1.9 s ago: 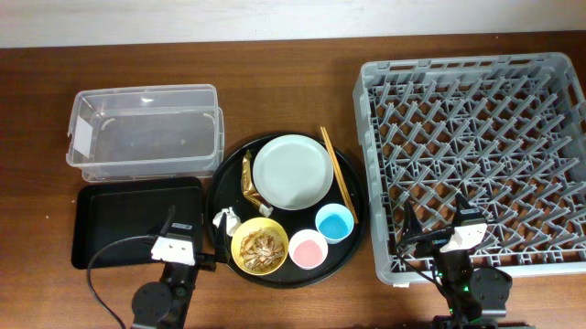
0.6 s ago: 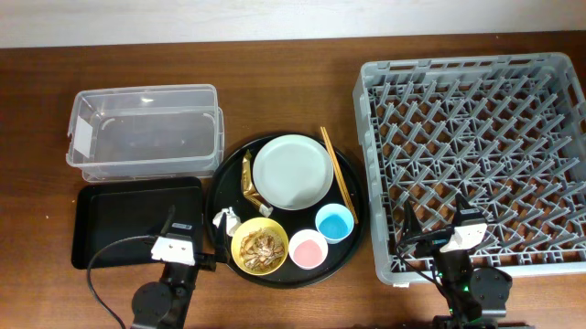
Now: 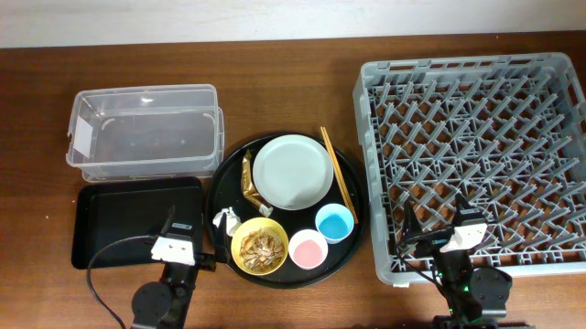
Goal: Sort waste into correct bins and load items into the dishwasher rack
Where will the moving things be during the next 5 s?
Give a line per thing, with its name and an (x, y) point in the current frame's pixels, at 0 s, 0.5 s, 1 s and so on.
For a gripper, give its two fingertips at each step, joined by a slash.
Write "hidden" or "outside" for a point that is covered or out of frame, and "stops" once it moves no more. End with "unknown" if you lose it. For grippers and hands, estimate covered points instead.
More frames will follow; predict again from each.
blue cup: (334, 223) (334, 223) (334, 223) (334, 223) (334, 223) (321, 166) (327, 164) (459, 199) (489, 220) hidden hidden
pink cup: (308, 249) (308, 249) (308, 249) (308, 249) (308, 249) (308, 249) (308, 249) (308, 249) (308, 249) (309, 248) (316, 237)
robot's left gripper: (175, 207)/(223, 215) (175, 207)/(223, 215) (185, 204)/(233, 217) (175, 201)/(228, 216) (299, 202)/(326, 219) (314, 168)/(314, 168) (327, 161)/(327, 161) (297, 139)/(326, 150) (291, 152)/(321, 159) (272, 233)/(300, 243) (306, 187)/(306, 187)
robot's right gripper: (408, 202)/(454, 196) (408, 202)/(454, 196) (389, 213)/(432, 196) (402, 224)/(447, 199) (415, 198)/(460, 210) (414, 199)/(457, 210) (331, 194)/(335, 165) (469, 203)/(497, 218) (467, 192)/(503, 219) (418, 199)/(461, 208) (403, 192)/(439, 193)

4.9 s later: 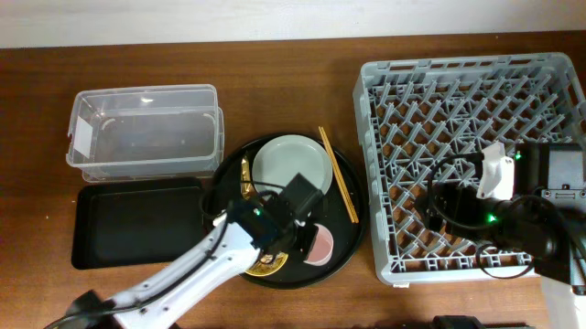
pink cup: (314, 245) (325, 206) (452, 188) (534, 202) (534, 212) (534, 212) (534, 212) hidden hidden hidden hidden
pale grey plate: (293, 172) (293, 172) (293, 172) (293, 172) (293, 172) (293, 172) (291, 177) (336, 164) (414, 137) hidden hidden
gold wrapper: (252, 186) (252, 186) (252, 186) (252, 186) (252, 186) (252, 186) (245, 186) (237, 186) (233, 187) stops
robot's left gripper: (301, 235)/(301, 235) (322, 178)/(322, 178) (316, 142)/(327, 171) (312, 152)/(326, 174) (174, 193)/(227, 187) (158, 209)/(214, 199) (157, 217)/(213, 208) stops
robot's right gripper: (416, 204)/(458, 214) (341, 218)/(344, 184) (444, 192)/(467, 197) (534, 182)/(555, 218) (381, 191)/(410, 185) (313, 192)/(331, 198) (336, 165)/(338, 165) (318, 207)/(319, 207) (464, 131)/(464, 131) (529, 94)/(530, 94) (471, 91)/(517, 85)

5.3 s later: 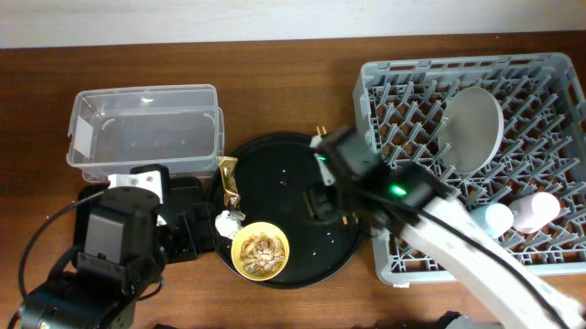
wooden chopstick: (331, 175) (331, 175) (328, 179) (379, 145) (385, 165) stops
wooden chopstick: (341, 175) (341, 175) (341, 175) (341, 175) (341, 175) (344, 167) (363, 140) (385, 159) stops
robot's right gripper: (307, 202)/(334, 190) (309, 193)/(336, 187) (330, 188)/(331, 188) (380, 156)/(380, 156) (331, 159)/(347, 155) (336, 179)/(342, 178) (387, 132)/(387, 132) (387, 139)/(419, 134) (398, 203)/(452, 189) (407, 194)/(464, 166) (397, 231)/(442, 218)

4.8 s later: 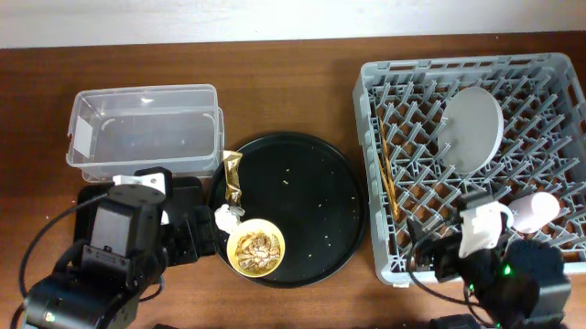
gold wrapper: (233, 182) (233, 182) (233, 182) (233, 182) (231, 157) (178, 144) (186, 135) hidden hidden (182, 130) (182, 130)
crumpled white napkin: (227, 218) (227, 218) (227, 218) (226, 219) (225, 219) (225, 219) (225, 219) hidden hidden (159, 144) (159, 144)
yellow bowl: (255, 248) (255, 248) (255, 248) (255, 248) (255, 248) (255, 248) (255, 248) (255, 248) (255, 248) (255, 248) (226, 228)
food scraps: (257, 251) (257, 251) (257, 251) (257, 251) (257, 251) (257, 251) (257, 251) (257, 251) (257, 251) hidden (207, 218)
robot's left gripper: (156, 225)/(212, 215) (157, 224)/(212, 215) (172, 215)/(225, 205) (228, 191)/(243, 191) (220, 150)/(220, 150) (164, 132)/(164, 132) (154, 151)/(186, 136) (220, 226)/(225, 224) (152, 135)/(193, 116) (274, 230)/(292, 233) (278, 240)/(278, 240)
robot's right gripper: (409, 220)/(461, 203) (393, 216)/(438, 202) (393, 209)/(439, 194) stops

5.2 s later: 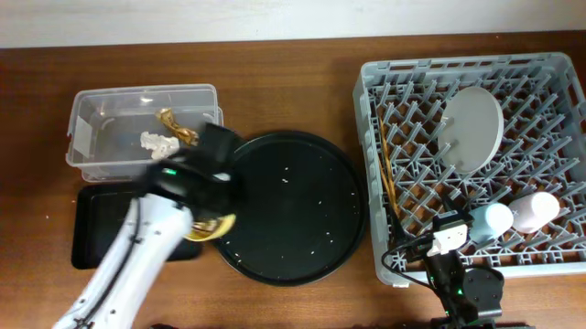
yellow bowl: (207, 215) (178, 188) (176, 182) (191, 183) (241, 168) (310, 143) (354, 136) (379, 132) stops
food scraps: (207, 218) (167, 224) (170, 221) stops
robot's left gripper: (233, 203)/(233, 203) (175, 183)/(175, 183) (173, 179)/(173, 179) (177, 187)/(177, 187) (181, 191)/(181, 191) (317, 149)/(317, 149) (405, 122)/(406, 122) (347, 116)/(361, 103) (162, 218)/(217, 210) (154, 191)/(211, 203) (184, 205)/(232, 220)

